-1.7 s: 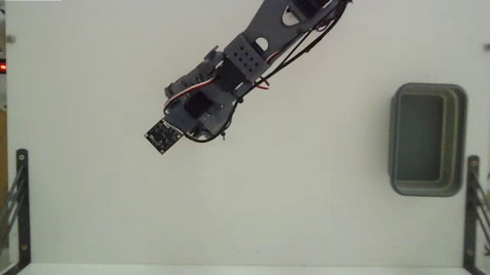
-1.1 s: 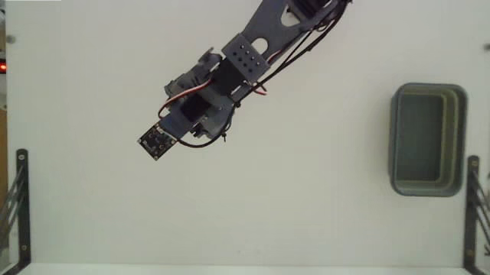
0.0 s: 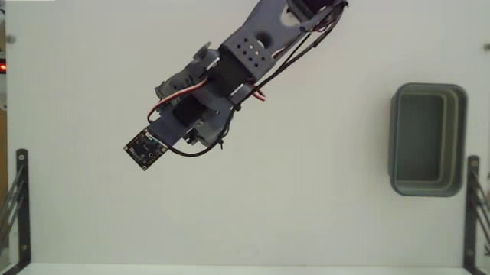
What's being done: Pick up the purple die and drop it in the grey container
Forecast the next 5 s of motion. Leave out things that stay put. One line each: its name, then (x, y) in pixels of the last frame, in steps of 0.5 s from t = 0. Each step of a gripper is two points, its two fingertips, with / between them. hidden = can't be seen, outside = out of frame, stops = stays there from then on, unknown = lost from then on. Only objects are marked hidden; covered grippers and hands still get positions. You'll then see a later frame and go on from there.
purple die: hidden hidden hidden hidden hidden hidden hidden hidden (273, 174) (312, 182) (372, 175)
gripper: (184, 126)/(208, 106) (182, 127)/(207, 107) (182, 126)/(207, 106) (182, 126)/(207, 106) (182, 126)/(207, 106) (182, 126)/(207, 106) (182, 126)/(207, 106) (200, 143)/(222, 120) (251, 173)/(264, 144) (321, 188)/(322, 156) (383, 179)/(374, 148)

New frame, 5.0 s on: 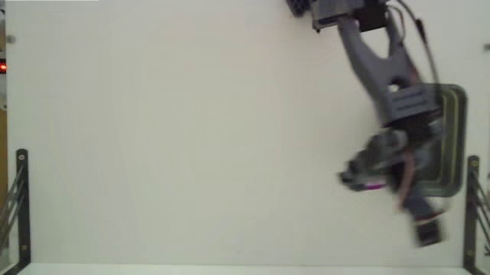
purple die: (372, 175) (392, 167) (412, 160) (432, 152) (423, 145) (417, 135) (417, 121) (418, 113) stops
gripper: (383, 179)/(374, 148) (433, 158)/(415, 130) (447, 149)/(427, 123) (447, 149)/(427, 123) (447, 149)/(427, 123) (450, 147)/(405, 90) (450, 147)/(405, 90) (450, 147)/(405, 89) (439, 146)/(397, 86) (413, 144)/(379, 81) (378, 136)/(357, 70)

